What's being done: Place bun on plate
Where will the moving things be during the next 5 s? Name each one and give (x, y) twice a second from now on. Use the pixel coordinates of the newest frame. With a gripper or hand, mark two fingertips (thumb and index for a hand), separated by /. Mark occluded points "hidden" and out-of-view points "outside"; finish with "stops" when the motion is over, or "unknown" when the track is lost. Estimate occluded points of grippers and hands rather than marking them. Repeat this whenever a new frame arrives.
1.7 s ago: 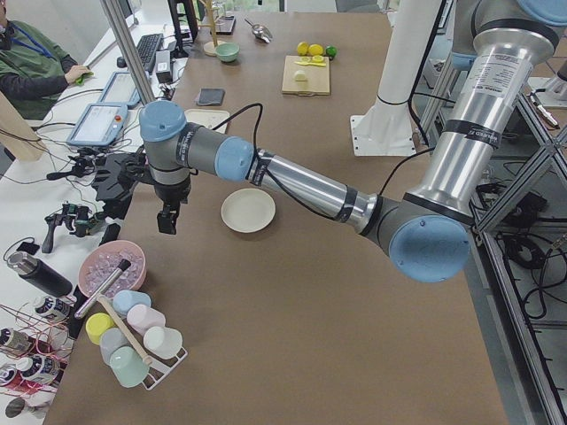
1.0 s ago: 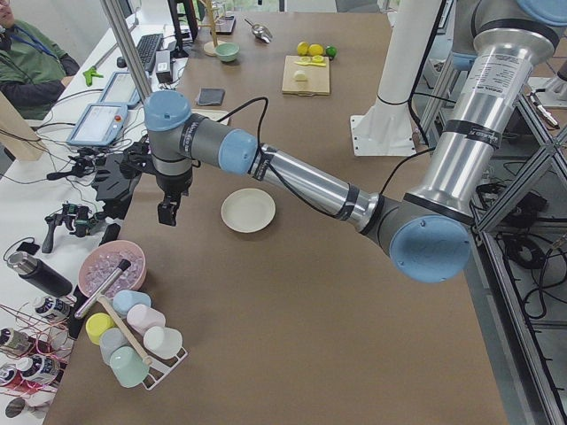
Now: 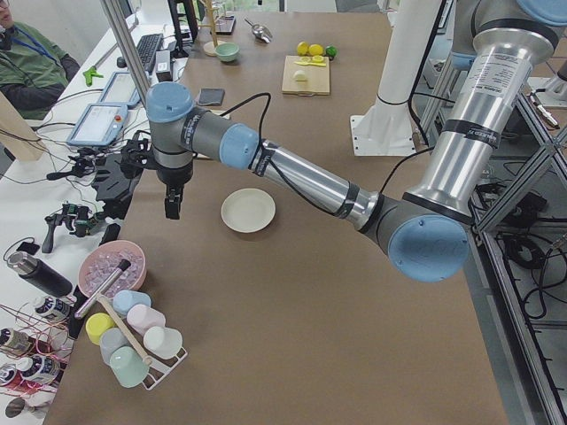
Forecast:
round cream plate: (248, 210) (248, 210) (248, 210) (248, 210) (248, 210) (248, 210) (248, 210) (247, 207) (246, 200) (244, 193) (246, 166)
green plastic tool: (92, 74) (92, 74) (92, 74) (92, 74) (92, 74) (92, 74) (97, 75) (101, 75) (103, 74) stops
robot's left gripper: (175, 219)/(180, 190) (176, 215)/(183, 188) (180, 204)/(193, 180) (190, 196)/(204, 175) (200, 212)/(214, 192) (208, 231)/(222, 211) (219, 230)/(233, 212) (228, 233)/(239, 219) (232, 230)/(237, 224) (228, 213)/(228, 212) (224, 178)/(224, 177)

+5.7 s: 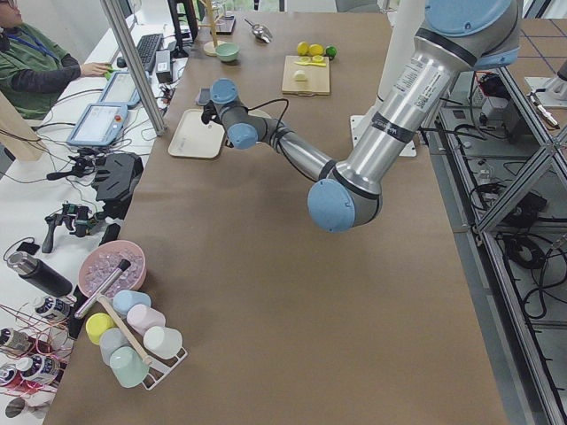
round cream plate: (251, 125) (270, 130) (284, 134) stops
person's hand: (105, 64)/(112, 67) (105, 65)/(112, 68) (104, 65)/(110, 69) (101, 65)/(107, 70) (93, 68)/(99, 73) (80, 75)/(85, 79) (69, 80)/(71, 83) stops
robot's left gripper: (240, 144)/(240, 143) (262, 143)/(262, 142) (276, 145)/(276, 143) (259, 147)/(267, 131) (219, 156)/(228, 137) (192, 170)/(204, 150) (188, 175)/(199, 154) (189, 180)/(201, 159) (190, 182)/(201, 162) stops
robot's right gripper: (257, 10)/(257, 3) (257, 12)/(257, 5) (257, 11)/(256, 5) (254, 14)/(253, 7) (257, 30)/(255, 24) (273, 45)/(272, 38) (292, 70)/(290, 62) (301, 82)/(299, 74) (301, 81)/(298, 73) stops

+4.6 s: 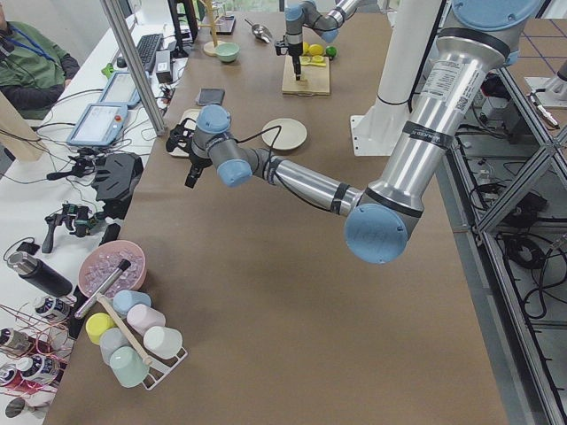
pale bun: (300, 81) (293, 81) (286, 80) (279, 79) (281, 93) (284, 109) (285, 122) (282, 132) stops
robot's left gripper: (191, 185)/(201, 165) (191, 185)/(201, 165) (191, 184)/(202, 164) (192, 183)/(202, 163) (197, 190)/(208, 169) (200, 189)/(211, 168) (201, 190)/(213, 169) (202, 190)/(213, 170) (192, 196)/(202, 175) (175, 218)/(183, 192) (158, 230)/(162, 202)
robot's right gripper: (299, 80)/(297, 73) (298, 76)/(298, 74) (293, 72)/(292, 71) (277, 77)/(277, 76) (274, 93)/(273, 93) (282, 108)/(282, 107) (282, 121)/(281, 120) (283, 123)/(278, 117) (272, 110)/(268, 102) (251, 76)/(247, 69) (241, 43)/(239, 35)

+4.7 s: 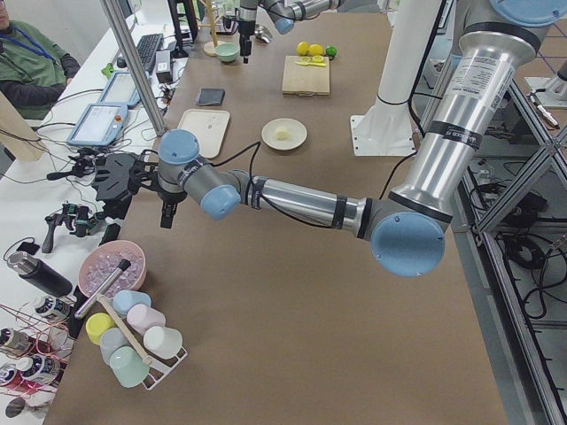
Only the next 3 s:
robot's left gripper: (166, 225)/(172, 198) (154, 235)/(157, 206) (152, 233)/(155, 203) (154, 238)/(156, 208) (156, 260)/(159, 229) (159, 271)/(163, 239) (159, 272)/(163, 241)
robot's right gripper: (245, 61)/(242, 54) (242, 32)/(240, 25) (248, 14)/(245, 7) (250, 8)/(248, 0) stops

